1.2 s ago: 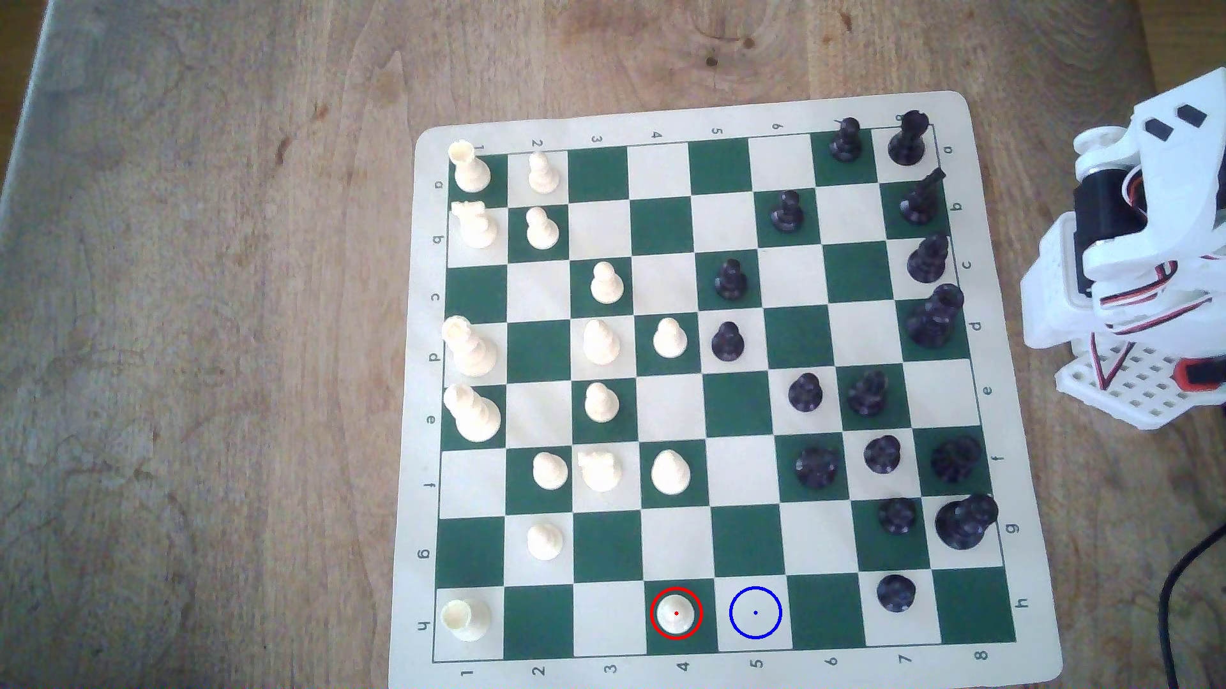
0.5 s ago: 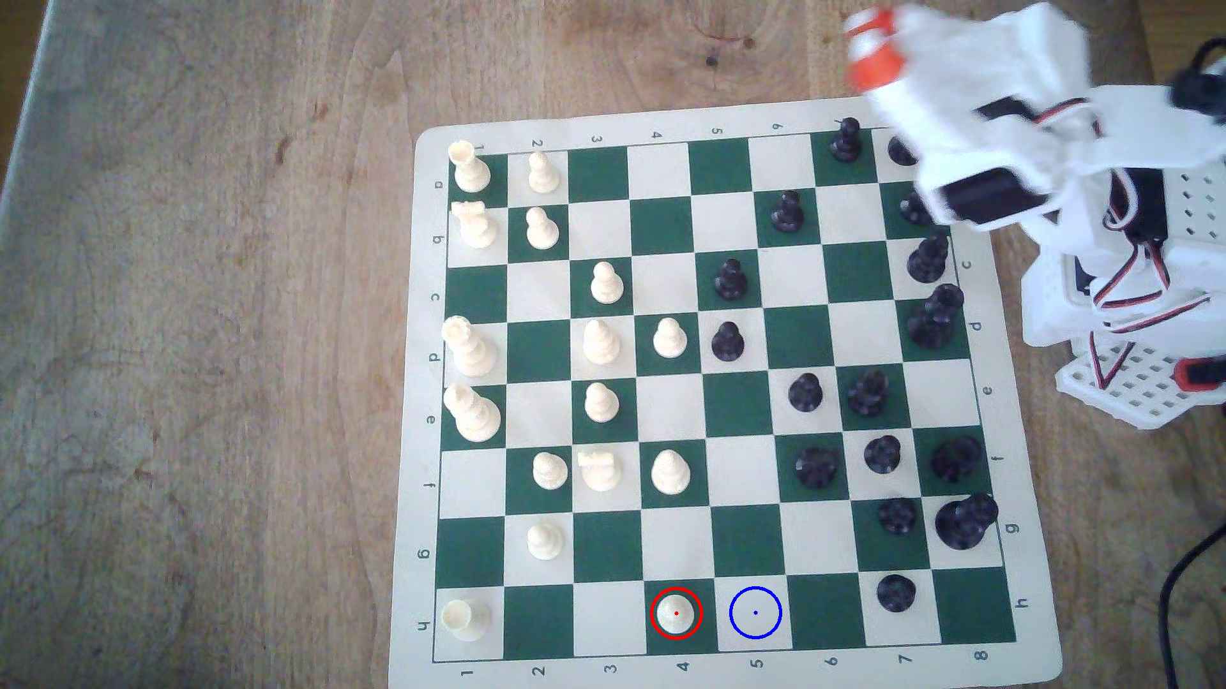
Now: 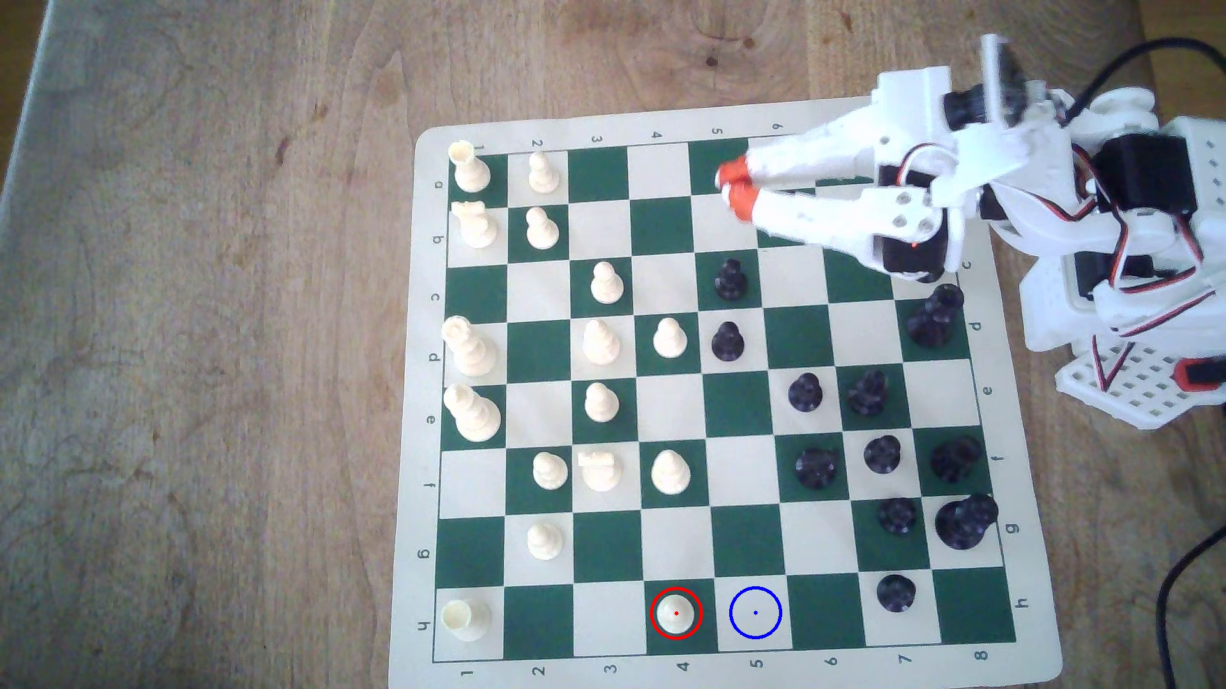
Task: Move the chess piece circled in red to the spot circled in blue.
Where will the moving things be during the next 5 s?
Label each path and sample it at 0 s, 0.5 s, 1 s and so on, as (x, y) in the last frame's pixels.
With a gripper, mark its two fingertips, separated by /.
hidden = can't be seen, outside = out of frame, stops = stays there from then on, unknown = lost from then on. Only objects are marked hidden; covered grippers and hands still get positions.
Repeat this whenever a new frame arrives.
white chess pawn: (674, 612) (674, 612) (674, 612) (674, 612) (674, 612) (674, 612) (674, 612) hidden hidden (743, 618) (747, 616)
gripper: (724, 181)/(724, 181) (694, 379)/(694, 379) (669, 512)/(683, 541) (680, 555)/(696, 587) (666, 592)/(682, 621) (659, 614)/(672, 638) (661, 612)/(668, 624) (668, 608)/(674, 620) (737, 609)/(745, 621) stops

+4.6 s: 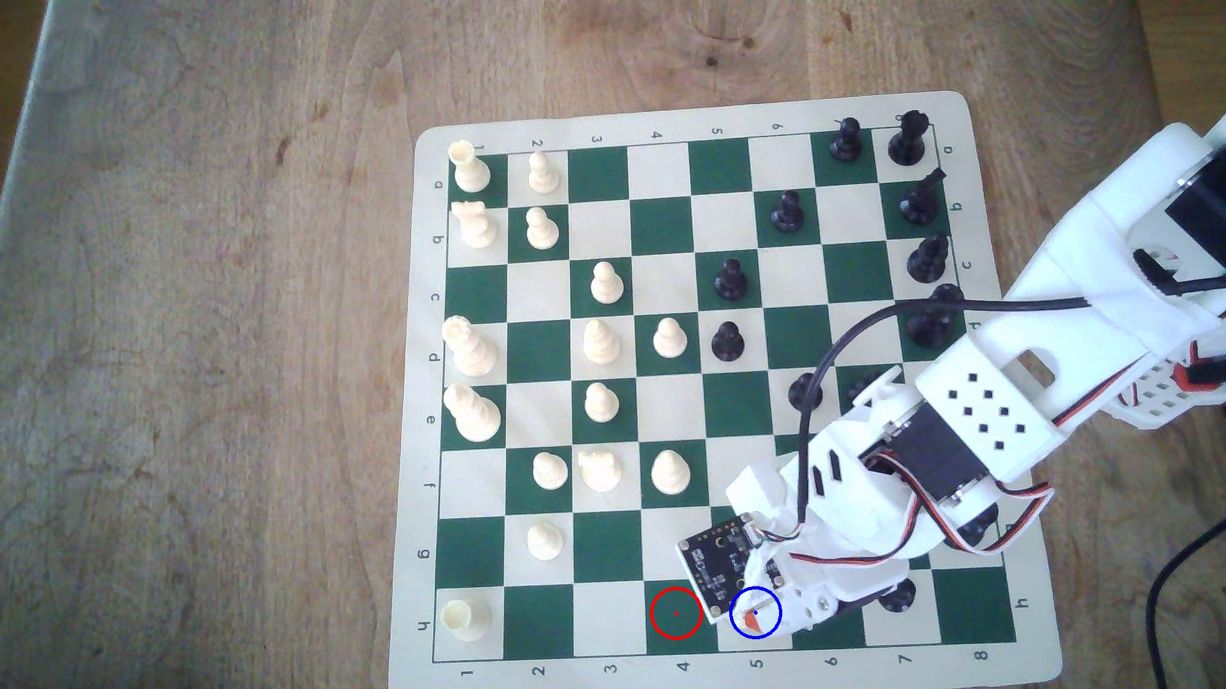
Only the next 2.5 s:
gripper: (729, 606)/(737, 617) (738, 600)/(745, 612) (740, 600)/(747, 611) (743, 589)/(751, 600) (750, 607)/(758, 619) (753, 606)/(779, 641)

